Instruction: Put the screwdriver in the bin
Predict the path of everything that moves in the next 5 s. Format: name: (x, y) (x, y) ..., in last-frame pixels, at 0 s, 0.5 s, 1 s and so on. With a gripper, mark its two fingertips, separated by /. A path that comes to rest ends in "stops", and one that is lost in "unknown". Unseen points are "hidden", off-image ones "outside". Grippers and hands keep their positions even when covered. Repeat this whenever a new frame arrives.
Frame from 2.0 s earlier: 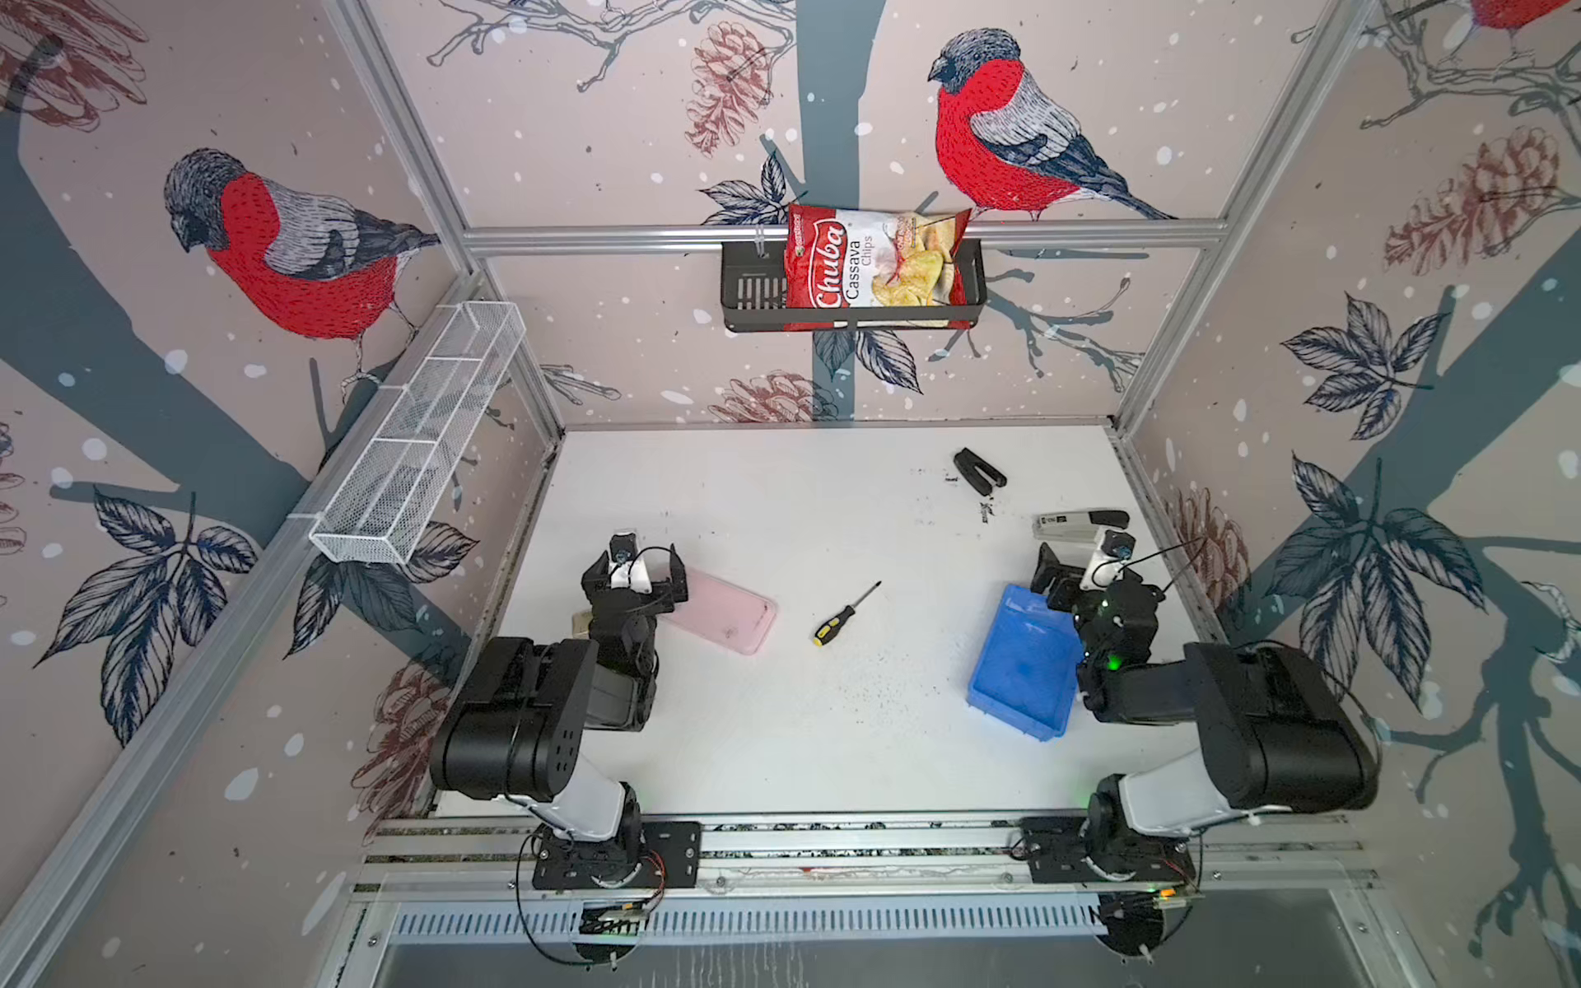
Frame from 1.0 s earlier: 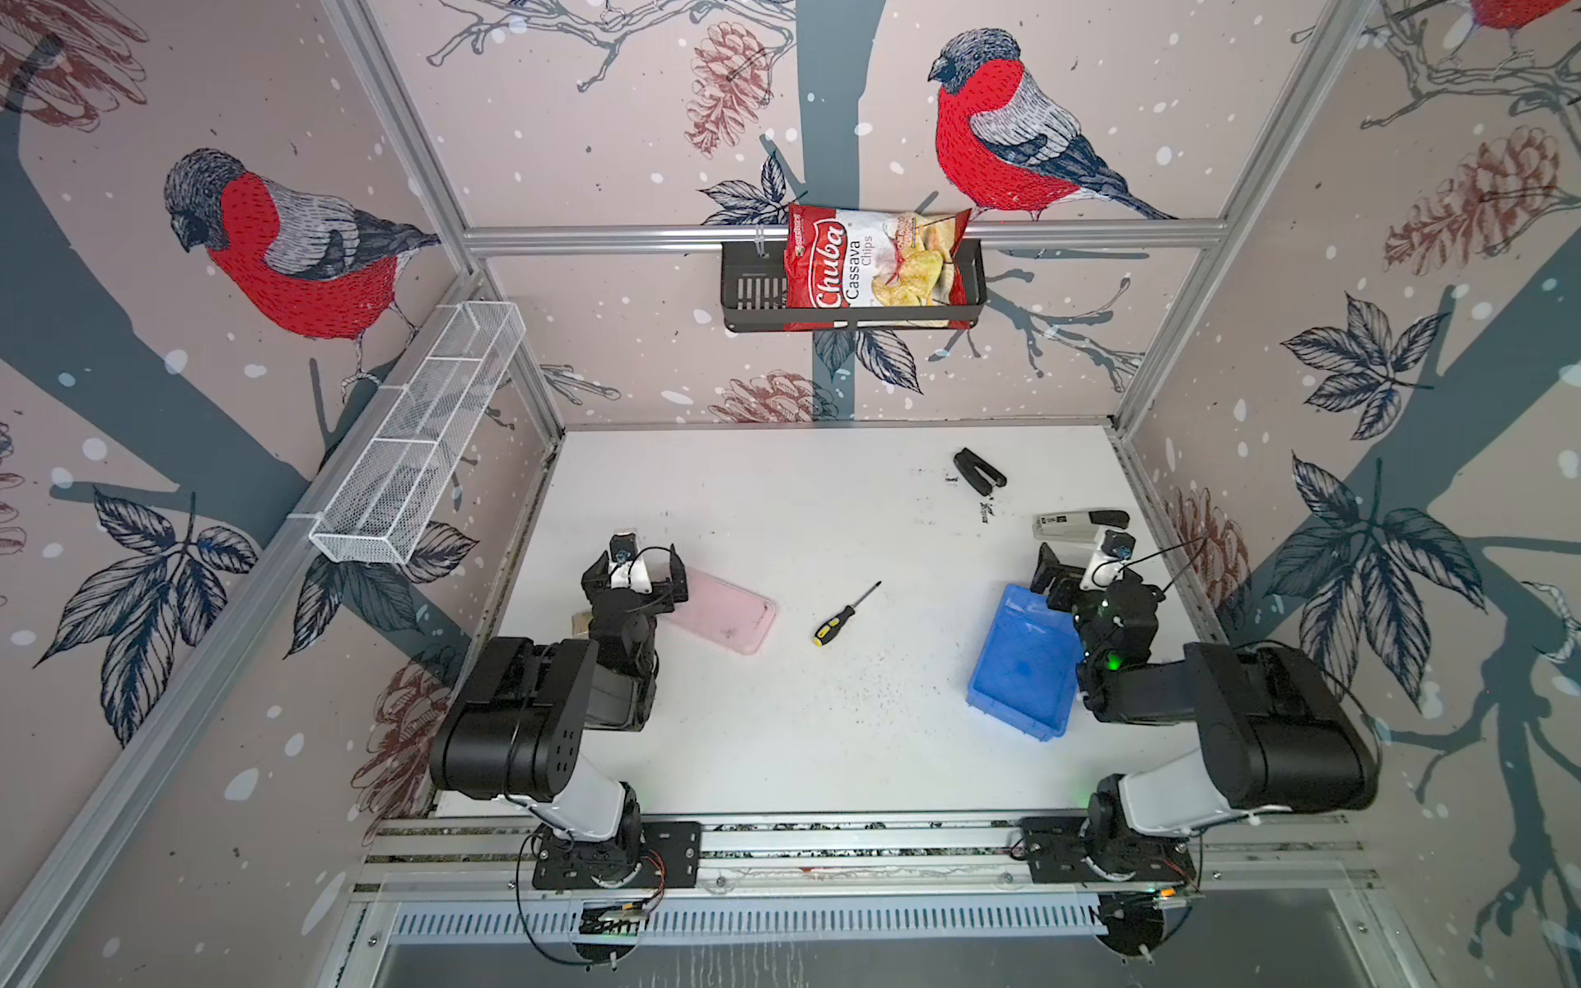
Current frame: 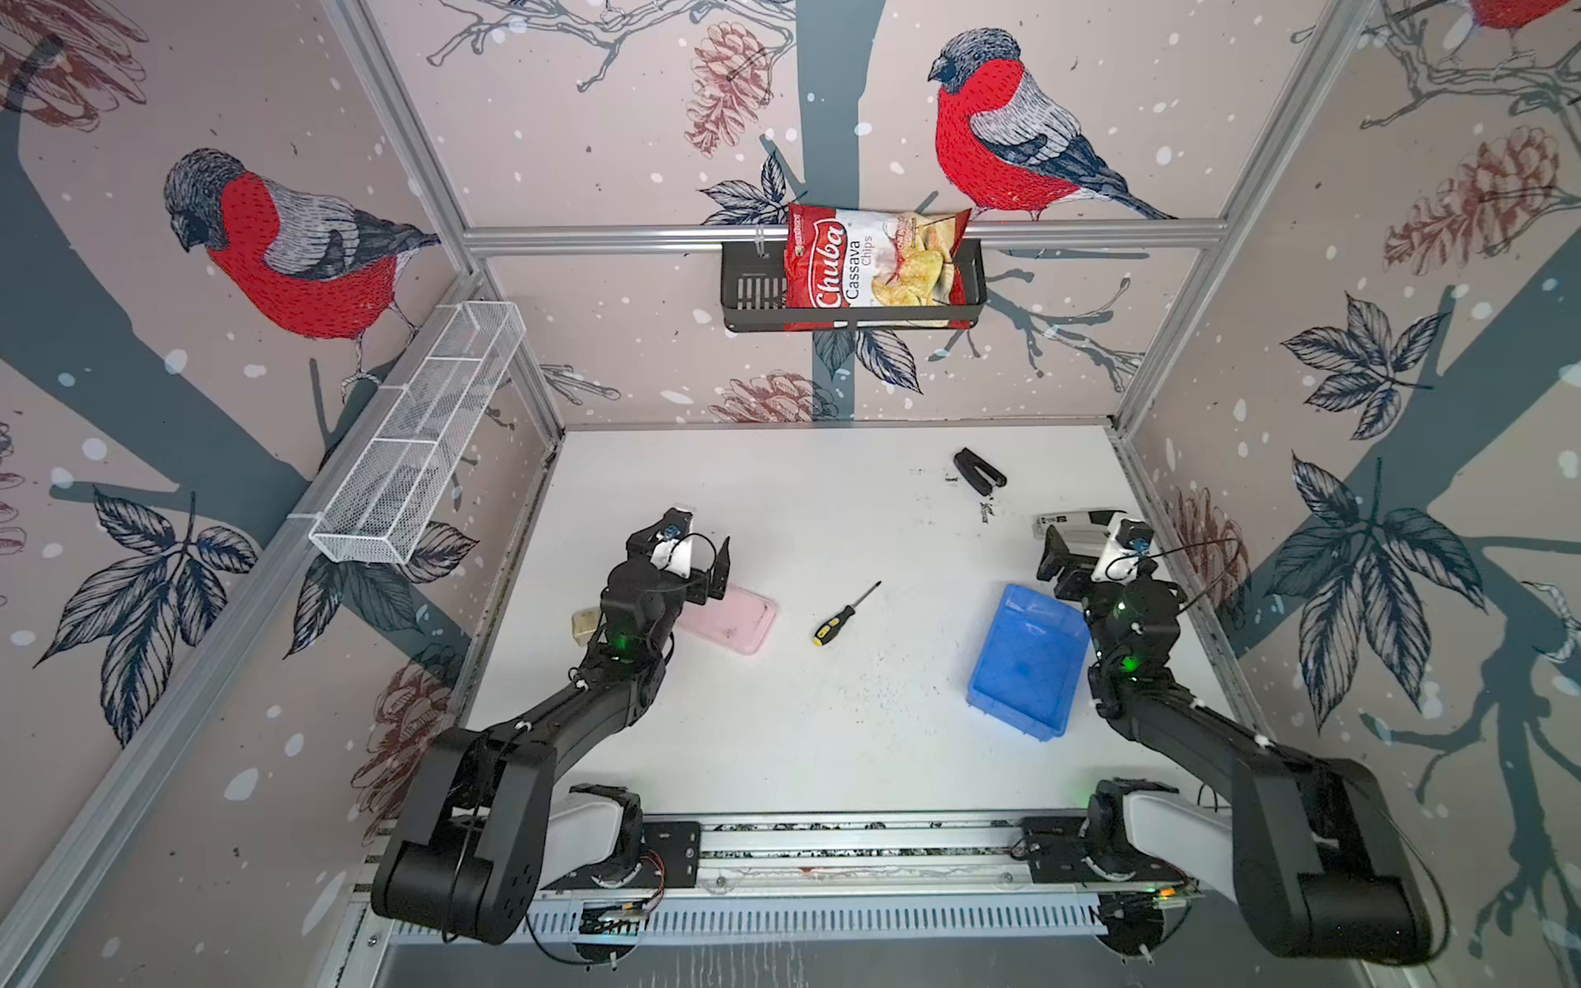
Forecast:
black and yellow screwdriver: (845, 615) (845, 615) (845, 615) (845, 615) (846, 615) (847, 611) (844, 597) (853, 554) (865, 518) (886, 515) (907, 528)
left gripper: (672, 511)/(726, 538) (754, 529)/(798, 558) (830, 593)/(852, 613) (828, 606)/(849, 620) (829, 613)/(844, 624) (828, 615)/(838, 623) (826, 606)/(836, 616) (831, 574)/(841, 584) (845, 547)/(857, 559) (866, 549)/(875, 562) (882, 561)/(889, 573)
right gripper: (1050, 526)/(1117, 514) (1018, 531)/(1087, 519) (968, 585)/(1033, 556) (941, 628)/(988, 585) (931, 642)/(973, 595) (931, 641)/(973, 594) (930, 634)/(973, 589) (923, 587)/(967, 561) (898, 550)/(936, 541) (913, 497)/(940, 492) (907, 502)/(919, 497)

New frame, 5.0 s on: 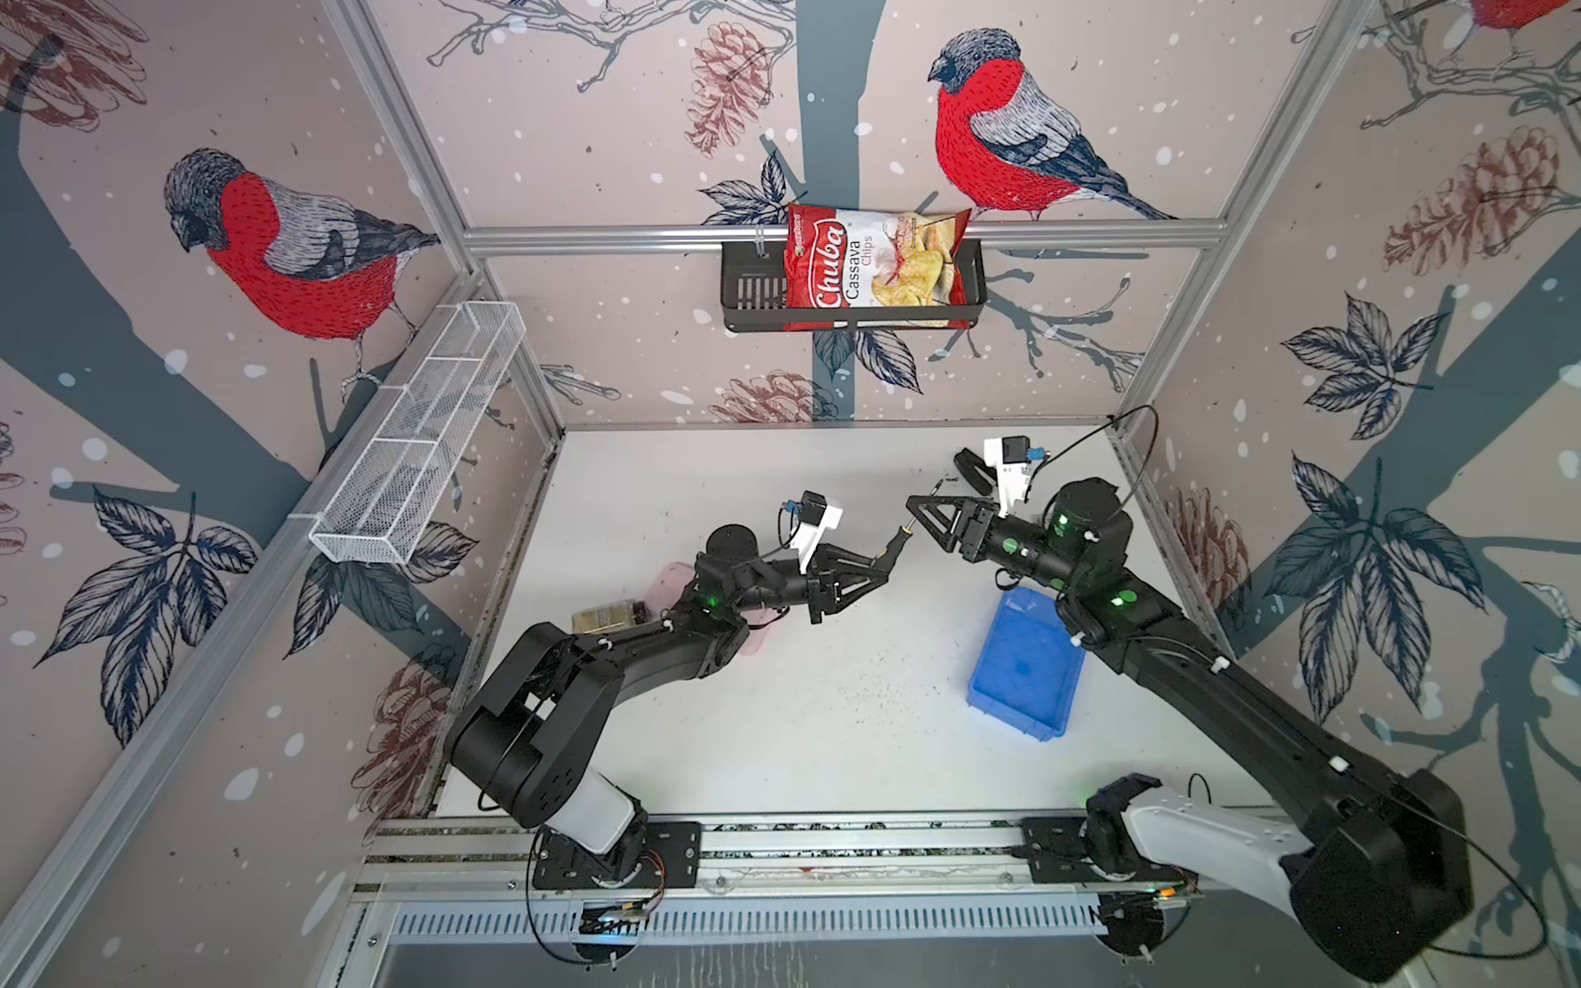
black and yellow screwdriver: (907, 529) (912, 526) (909, 531) (954, 541) (1005, 576) (1024, 631) (1023, 663) (1017, 667) (1012, 666) stops
left gripper: (882, 561)/(889, 573) (884, 561)/(892, 573) (882, 553)/(892, 580) (880, 546)/(909, 608) (919, 578)/(931, 645) (923, 587)/(929, 650) (923, 592)/(928, 653) (919, 596)/(924, 658) (918, 597)/(924, 658) (914, 593)/(924, 655) (866, 563)/(891, 616)
right gripper: (907, 501)/(919, 496) (909, 511)/(917, 506) (912, 511)/(917, 506) (958, 509)/(966, 504) (1008, 546)/(1015, 543) (1023, 601)/(1032, 601) (1023, 636)/(1032, 636) (1014, 640)/(1024, 640) (1009, 638)/(1025, 639) (1005, 632)/(1035, 637) (1007, 564)/(1042, 556)

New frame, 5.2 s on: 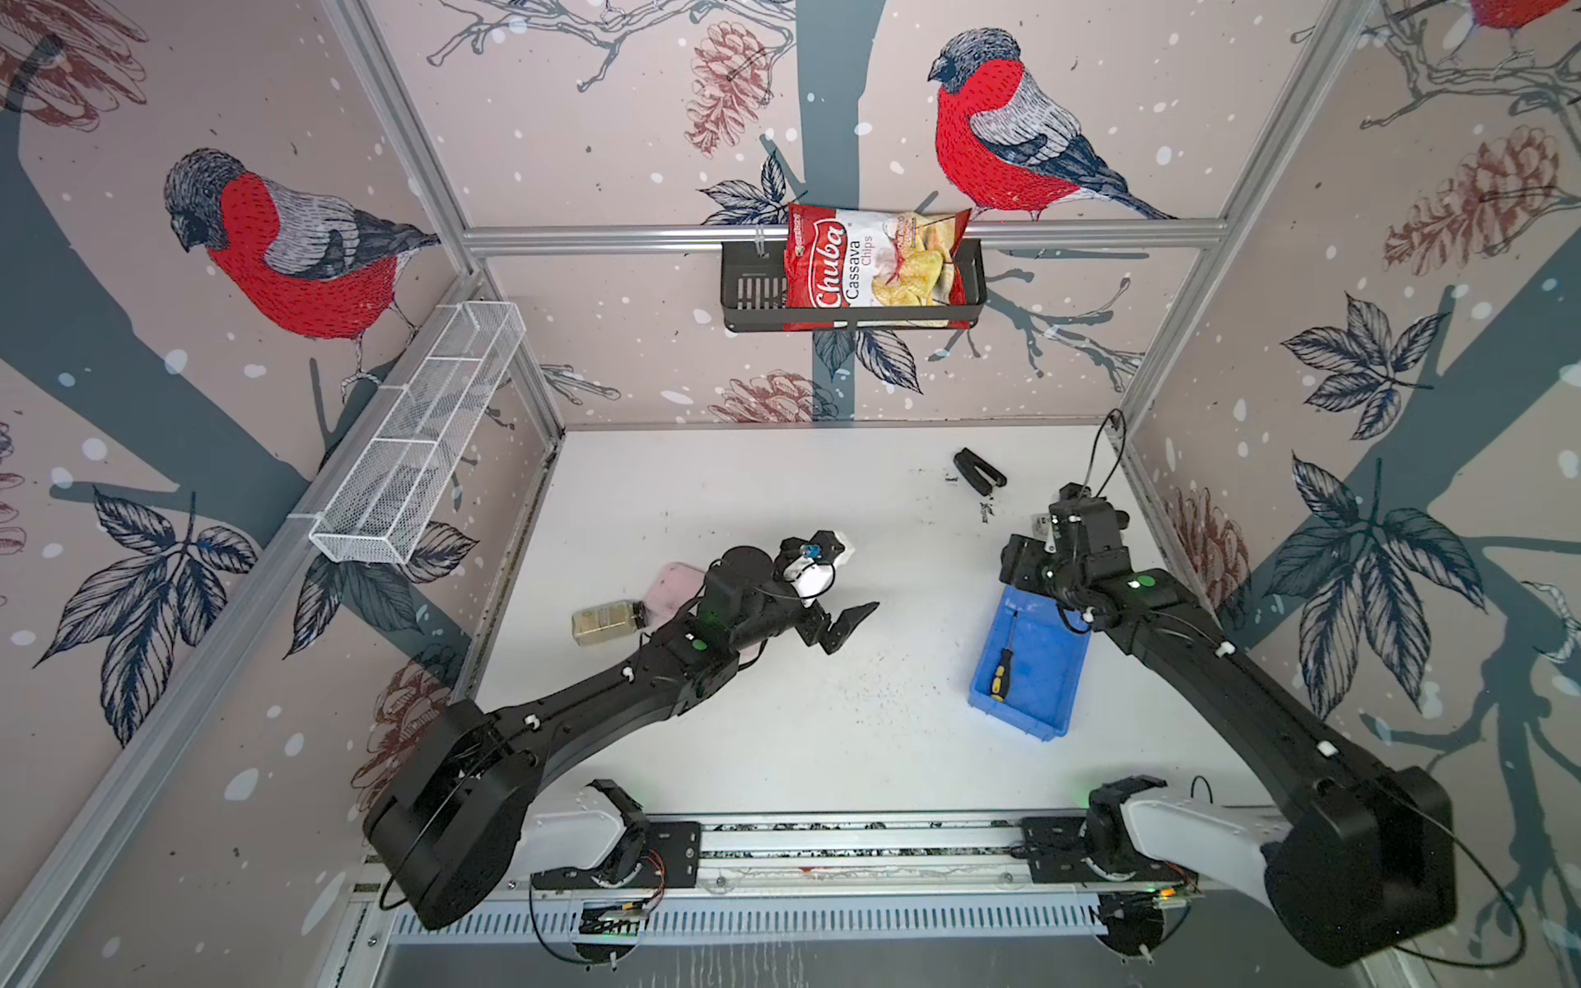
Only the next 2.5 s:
left gripper: (850, 553)/(880, 603) (752, 520)/(799, 557) (666, 539)/(728, 554) (600, 566)/(674, 561) stops
right gripper: (1008, 541)/(1045, 529) (1015, 510)/(1068, 505) (1034, 522)/(1094, 513) (1050, 543)/(1112, 531) stops

